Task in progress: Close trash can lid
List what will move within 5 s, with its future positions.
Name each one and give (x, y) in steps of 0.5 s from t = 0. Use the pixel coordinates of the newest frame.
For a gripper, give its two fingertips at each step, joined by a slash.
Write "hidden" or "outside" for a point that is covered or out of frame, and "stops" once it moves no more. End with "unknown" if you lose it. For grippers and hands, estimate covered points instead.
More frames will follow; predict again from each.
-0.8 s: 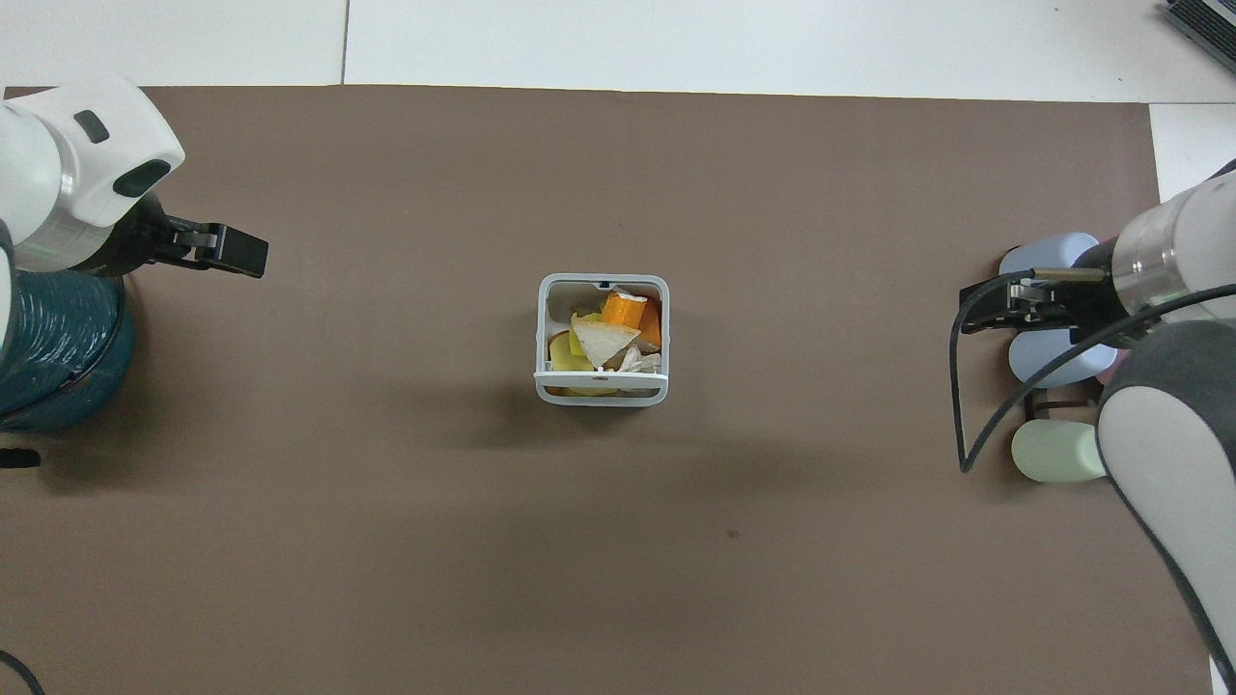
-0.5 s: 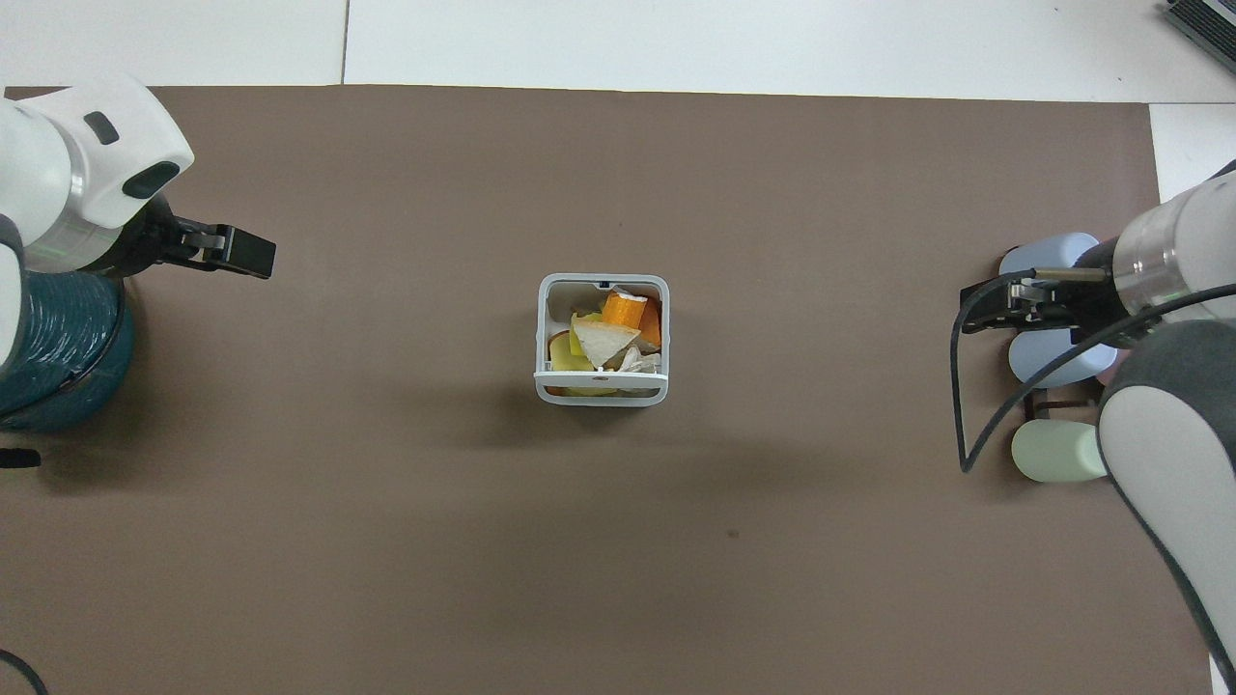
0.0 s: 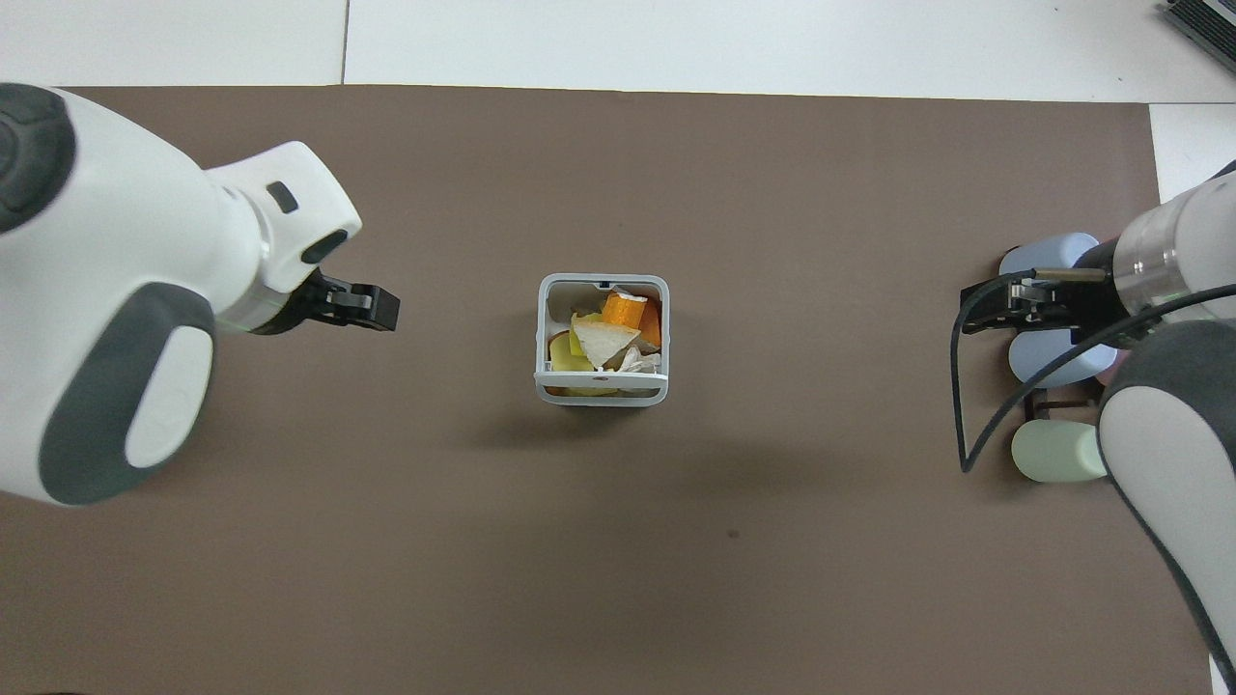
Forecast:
white trash can lid: (603, 382) (603, 382) (603, 381) (603, 350) (603, 341) stops
left gripper: (394, 320)/(398, 305) (545, 442)/(547, 426) (639, 427)/(639, 414) (625, 353)/(623, 340) (639, 321)/(637, 309) (645, 313)/(643, 302) (624, 286)/(622, 274) (439, 284)/(443, 269) (279, 304)/(285, 288) (210, 308)/(216, 293) (207, 307)/(213, 291)

